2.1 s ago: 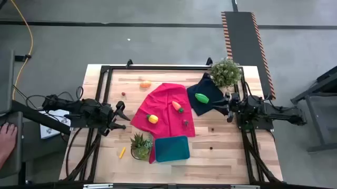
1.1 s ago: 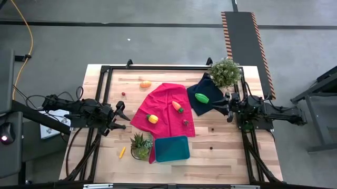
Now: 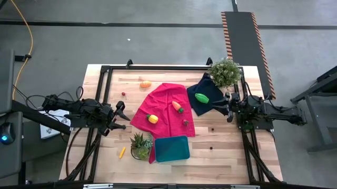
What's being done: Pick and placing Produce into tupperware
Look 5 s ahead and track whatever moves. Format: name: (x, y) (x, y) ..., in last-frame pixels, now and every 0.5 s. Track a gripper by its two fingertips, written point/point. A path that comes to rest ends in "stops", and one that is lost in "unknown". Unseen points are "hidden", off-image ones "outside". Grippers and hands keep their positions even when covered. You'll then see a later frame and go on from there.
robot's right gripper: (212, 106)/(211, 104) (212, 106)/(211, 104) (212, 106)/(211, 104) (212, 105)/(211, 105) (213, 100)/(212, 101) (217, 96)/(217, 96) (208, 110)/(208, 110) (204, 123)/(204, 123) (207, 127)/(207, 127) (212, 124)/(212, 124) (213, 130)/(213, 130)

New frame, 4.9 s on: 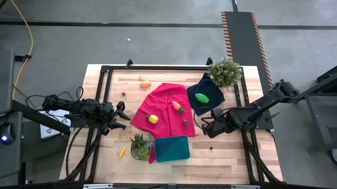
robot's right gripper: (213, 129)/(213, 128) (214, 134)/(214, 134) (216, 136)/(218, 135) (216, 136)/(218, 135) (216, 134)/(218, 133) (211, 128)/(214, 127) (212, 128)/(214, 127) (211, 126)/(213, 125) (212, 128)/(213, 127) (210, 126)/(212, 125) (210, 123)/(211, 122)

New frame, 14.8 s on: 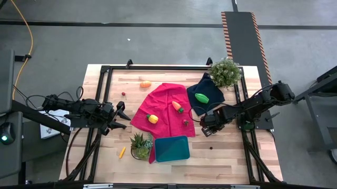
small dark berry: hidden hidden hidden hidden hidden hidden (180, 136) (177, 135) (174, 133) stops
robot's right gripper: (212, 131)/(214, 130) (210, 132)/(212, 131) (203, 132)/(205, 131) (195, 130)/(197, 129) (190, 131)/(191, 130) (185, 136)/(186, 134) (178, 137)/(178, 136) (173, 137)/(173, 136) (174, 136)/(172, 134) (176, 126)/(174, 124) (178, 126)/(177, 123)

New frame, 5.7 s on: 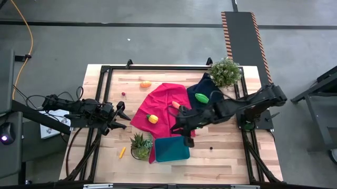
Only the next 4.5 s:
small dark berry: (171, 132) hidden hidden hidden hidden hidden hidden hidden (174, 152) (174, 152)
robot's right gripper: (171, 133)/(171, 131) (168, 140)/(168, 137) (173, 144)/(173, 142) (173, 150)/(173, 148) (174, 152)/(175, 150) (174, 153)/(175, 150) (173, 153)/(174, 150) (165, 147)/(166, 144) (162, 141)/(164, 137) (172, 124)/(173, 120)

